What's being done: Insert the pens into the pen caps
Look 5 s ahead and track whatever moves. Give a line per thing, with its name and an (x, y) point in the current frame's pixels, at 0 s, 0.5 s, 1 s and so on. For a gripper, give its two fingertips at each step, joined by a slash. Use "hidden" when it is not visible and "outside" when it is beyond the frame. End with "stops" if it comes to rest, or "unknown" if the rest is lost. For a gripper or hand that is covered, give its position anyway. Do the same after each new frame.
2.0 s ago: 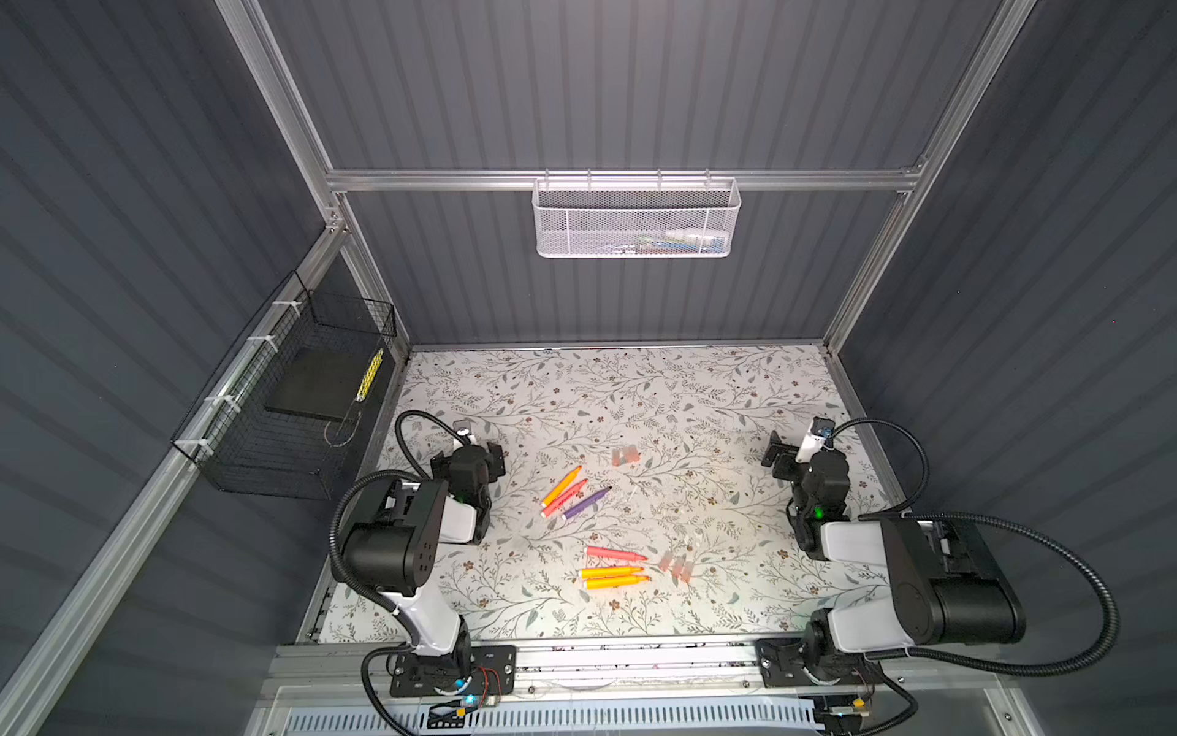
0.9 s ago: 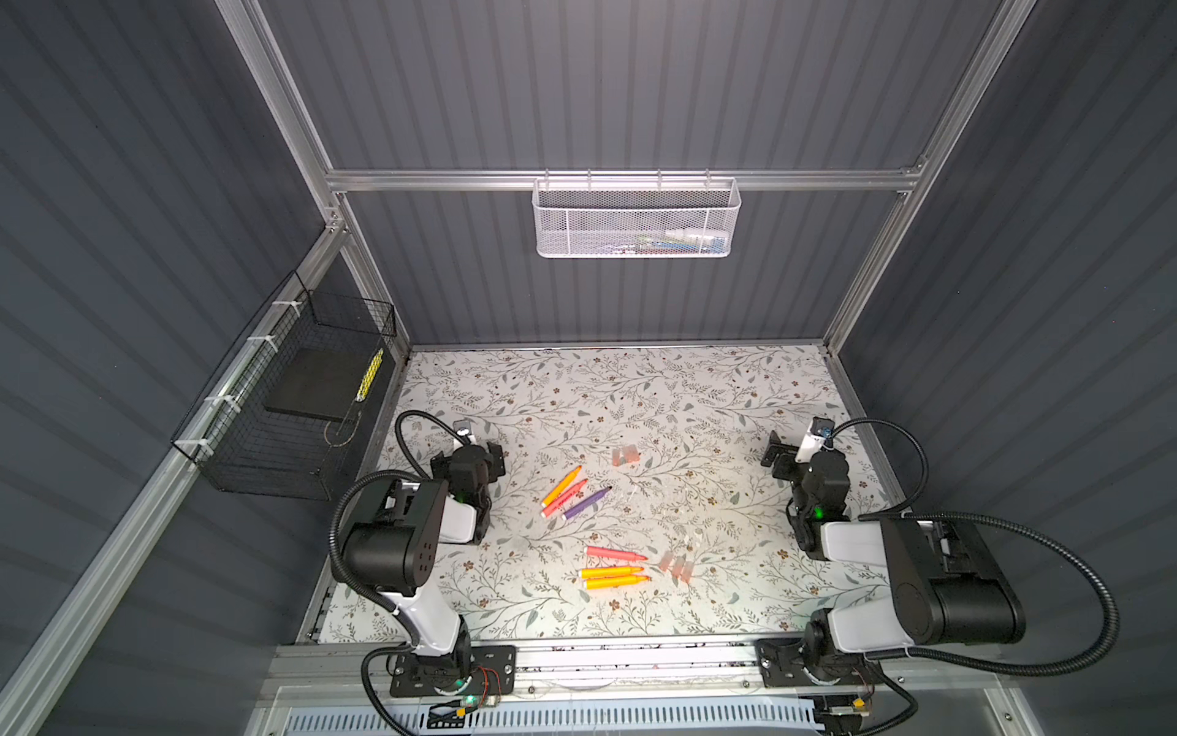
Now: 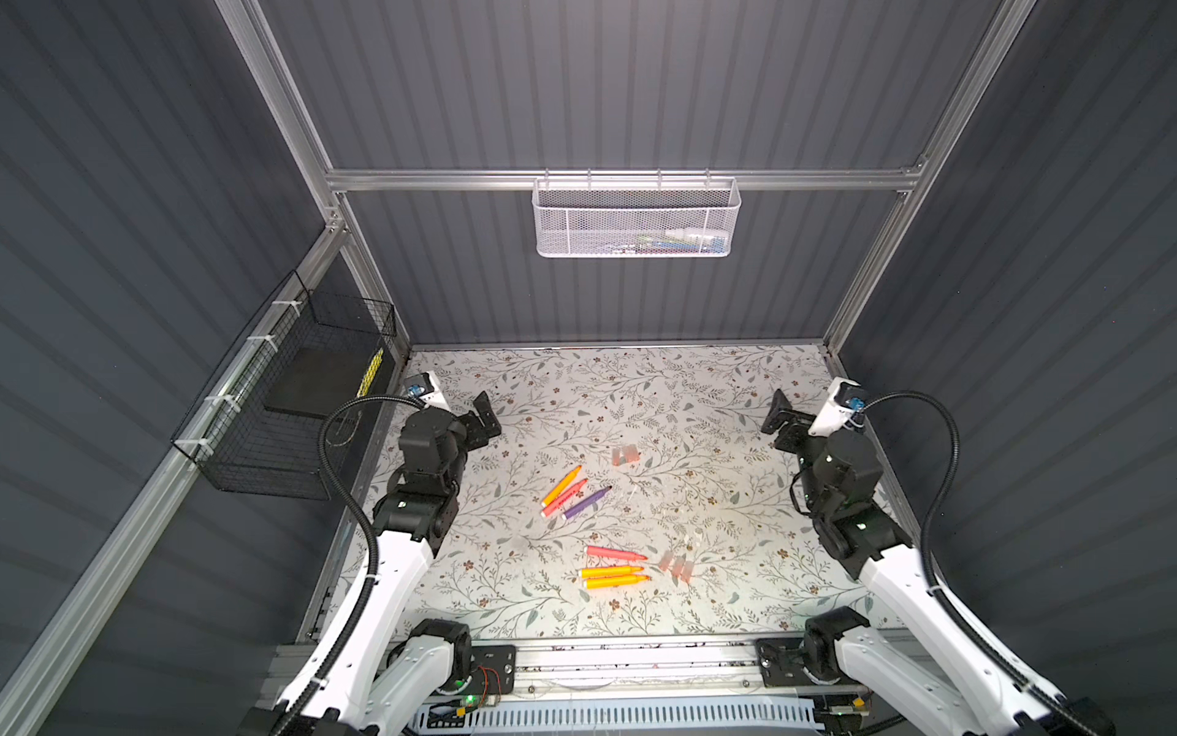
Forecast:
orange pen: (561, 486) (561, 486) (561, 486) (561, 486) hidden (561, 486) hidden hidden hidden hidden (554, 442)
robot's left gripper: (435, 411)/(484, 395) (423, 466)/(468, 440) (474, 472)/(515, 457) (532, 483)/(564, 480) (544, 499)/(579, 502) (538, 485)/(565, 486) (537, 485)/(567, 487) (544, 485)/(562, 486) (551, 485)/(559, 485) (544, 483)/(551, 483) (551, 453)/(557, 453)
robot's right gripper: (777, 393)/(829, 406) (768, 426)/(809, 439) (750, 442)/(781, 455) (710, 467)/(740, 476) (718, 468)/(746, 476) (716, 469)/(747, 476) (718, 469)/(748, 476) (718, 469)/(749, 477) (716, 467)/(746, 475) (715, 465)/(744, 474) (712, 458)/(737, 466)

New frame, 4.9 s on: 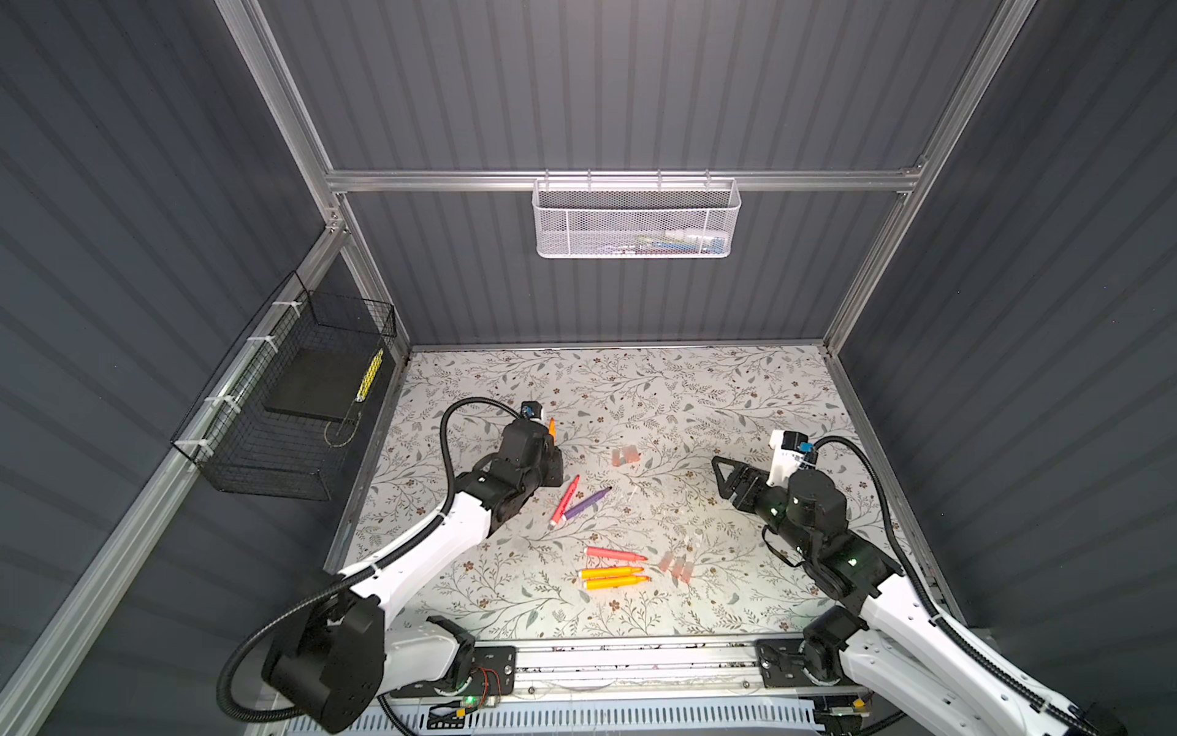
orange pen: (552, 443) (566, 435) (599, 455) (620, 471) (628, 476) (630, 480) (630, 480) (629, 479) (627, 478) (625, 478) (618, 472)
robot's left gripper: (548, 453)/(554, 453) (564, 442)/(570, 443) (581, 452)/(587, 454) (618, 474)/(623, 477) (626, 479)/(630, 482) (628, 485)/(632, 489) (626, 484)/(633, 491) (624, 482)/(638, 495) (624, 479)/(641, 494) (634, 487)/(638, 491) (629, 482)/(634, 486)
robot's right gripper: (715, 458)/(741, 467) (678, 455)/(704, 458) (647, 461)/(672, 458) (640, 462)/(662, 459) (633, 464)/(651, 463) (626, 460)/(640, 461) (627, 459)/(632, 460) (625, 460)/(630, 460) (621, 461)/(626, 461) stops

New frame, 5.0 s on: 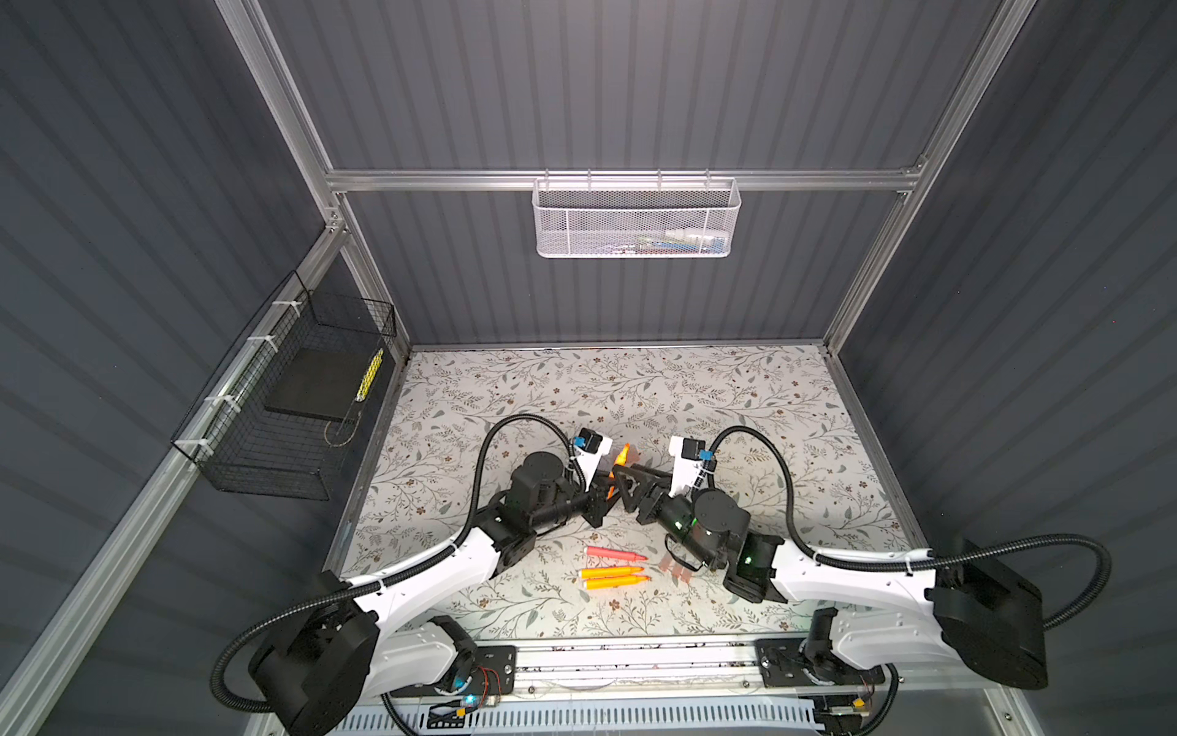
orange pen: (618, 471) (584, 477) (559, 480) stops
robot's left gripper: (627, 480)/(632, 484) (565, 482)/(571, 483) (567, 487)/(572, 488) stops
robot's right gripper: (614, 466)/(630, 465) (682, 462)/(708, 465) (709, 488)/(728, 495) (677, 510)/(688, 512) (693, 546)/(703, 547) (688, 562)/(700, 563) (686, 565)/(699, 566) (683, 573)/(697, 573) (683, 573)/(695, 573) (684, 567)/(695, 568) (697, 560)/(705, 561)

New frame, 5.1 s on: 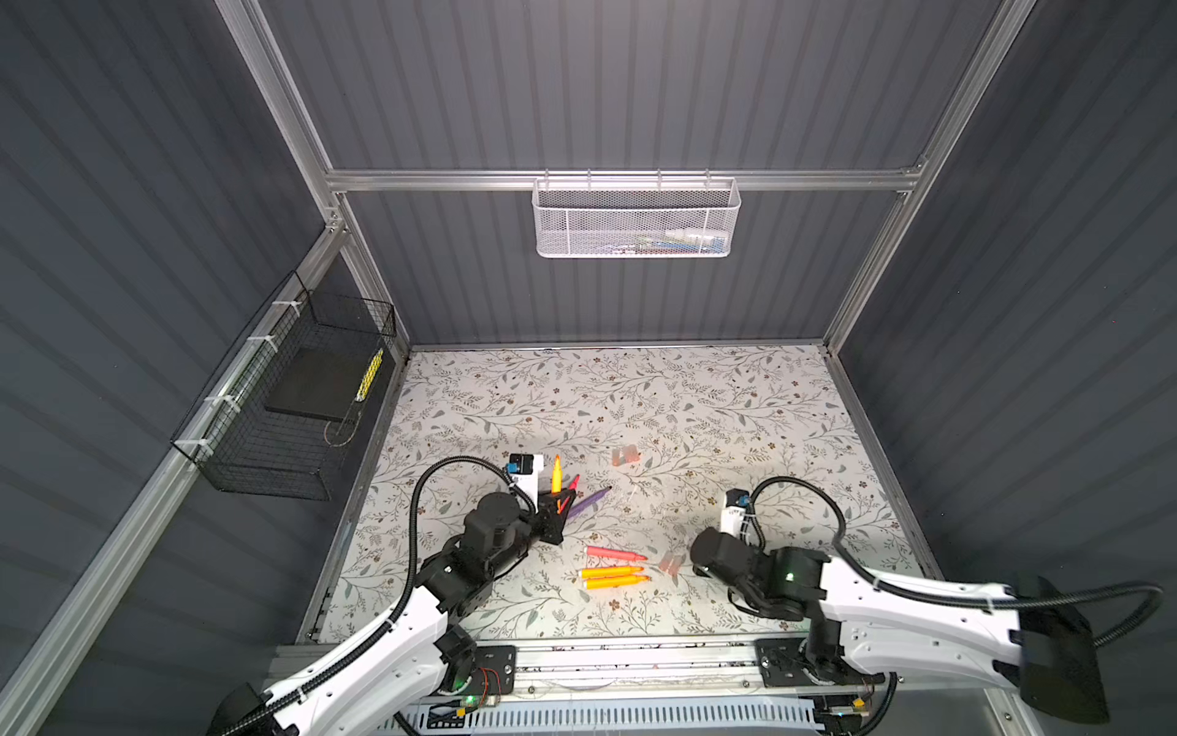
orange pen: (555, 486) (584, 487) (593, 477) (598, 477) stops
robot's left gripper: (569, 492)/(574, 493) (598, 498)/(602, 500) (611, 486)/(615, 489) (616, 485)/(620, 488) (621, 486)/(625, 488) stops
robot's right gripper: (699, 541)/(707, 542) (680, 459)/(685, 459) (644, 404)/(648, 404) (621, 408)/(626, 408) (617, 408)/(622, 409) (618, 408)/(622, 408) (606, 420)/(611, 420) (609, 424)/(613, 424) (611, 422)/(616, 422) (612, 415)/(616, 415) (605, 424)/(609, 423)

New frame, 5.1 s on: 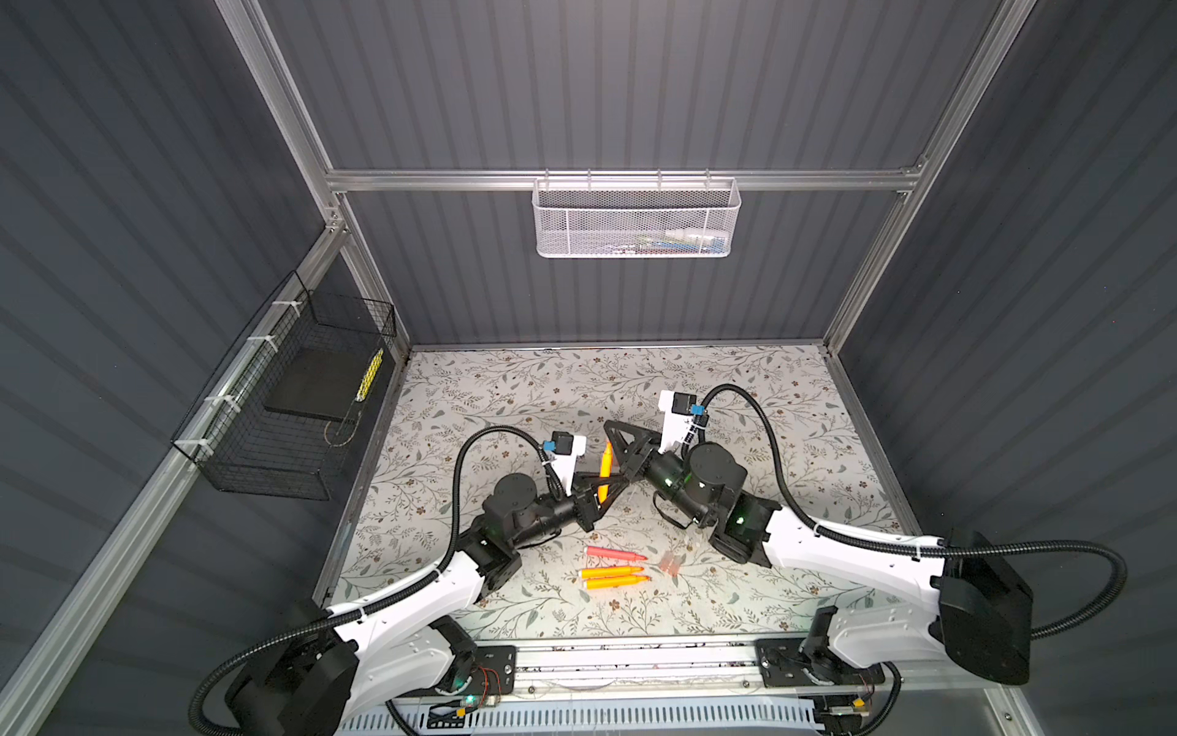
orange pen: (605, 471) (604, 477) (607, 478) (611, 478) (611, 478) (611, 478) (613, 475) (620, 461) (608, 447) (570, 438) hidden
translucent pinkish pen cap: hidden hidden hidden (623, 454) (623, 454) (623, 454) hidden hidden hidden (576, 416) hidden
robot's left gripper: (624, 477)/(627, 480) (623, 484)/(627, 487) (623, 471)/(626, 474) (624, 482)/(628, 488) (624, 485)/(628, 491) (624, 486)/(628, 491) (624, 478)/(628, 484) (637, 450)/(641, 456) (643, 450)/(645, 456) (567, 443)/(573, 445) (515, 464)/(521, 463)
robot's right gripper: (605, 424)/(609, 424) (609, 445)/(613, 444) (629, 470)/(646, 464) (646, 446)/(666, 438) (627, 444)/(647, 436) (608, 441)/(622, 435) (610, 441)/(614, 439) (624, 413)/(629, 412) (636, 412)/(640, 411) (687, 445)/(713, 444) (780, 469)/(822, 489)

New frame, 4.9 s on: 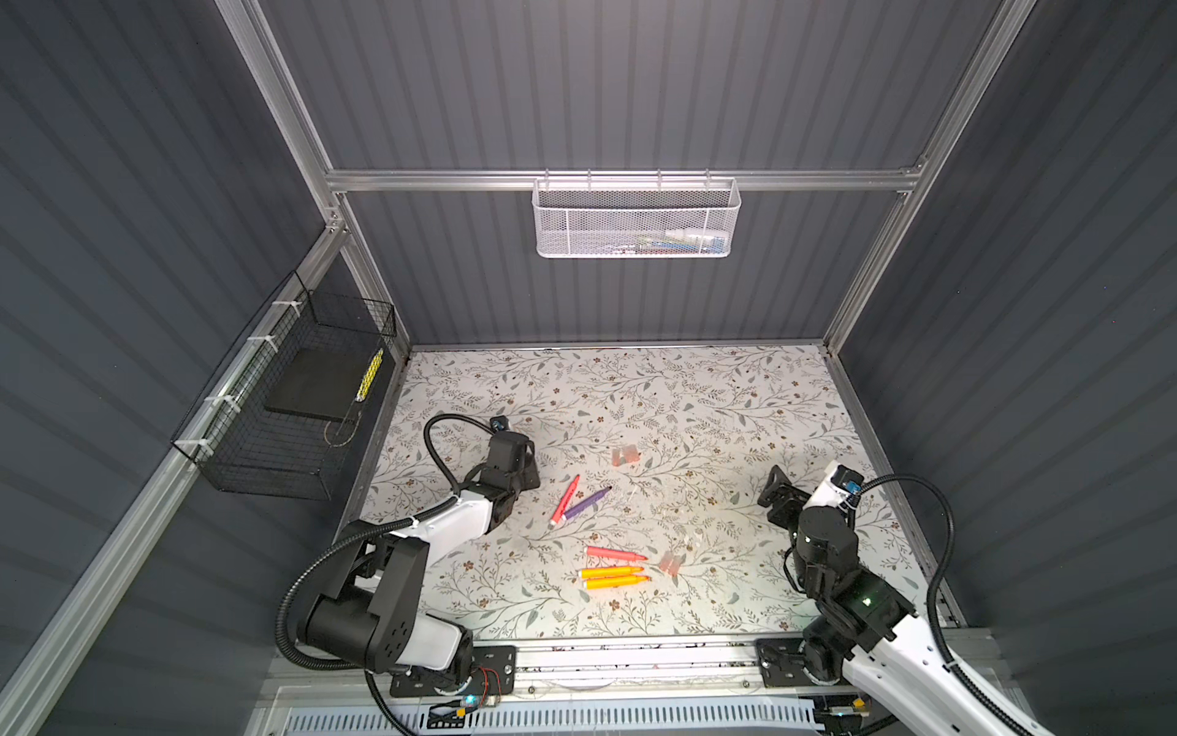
pink pen: (565, 499) (565, 499) (565, 499) (565, 499) (565, 499) (565, 499) (565, 499) (565, 499) (565, 497) (569, 473) (590, 477)
robot's left gripper: (518, 464)/(524, 462) (521, 471)/(527, 469) (520, 463)/(529, 460) (517, 462)/(533, 456) (545, 456)/(566, 454) (548, 489)/(572, 489) (549, 503)/(570, 505) (550, 497)/(567, 498) (555, 495)/(561, 496) (566, 475)/(572, 476) (608, 479)/(613, 482)
robot's right gripper: (773, 466)/(815, 485) (780, 465)/(823, 488) (780, 459)/(823, 483) (778, 460)/(822, 483) (776, 460)/(820, 484) (772, 461)/(816, 482) (769, 462)/(814, 483) (768, 463)/(813, 484) (769, 462)/(814, 483) (772, 460)/(817, 481) (718, 462)/(746, 472)

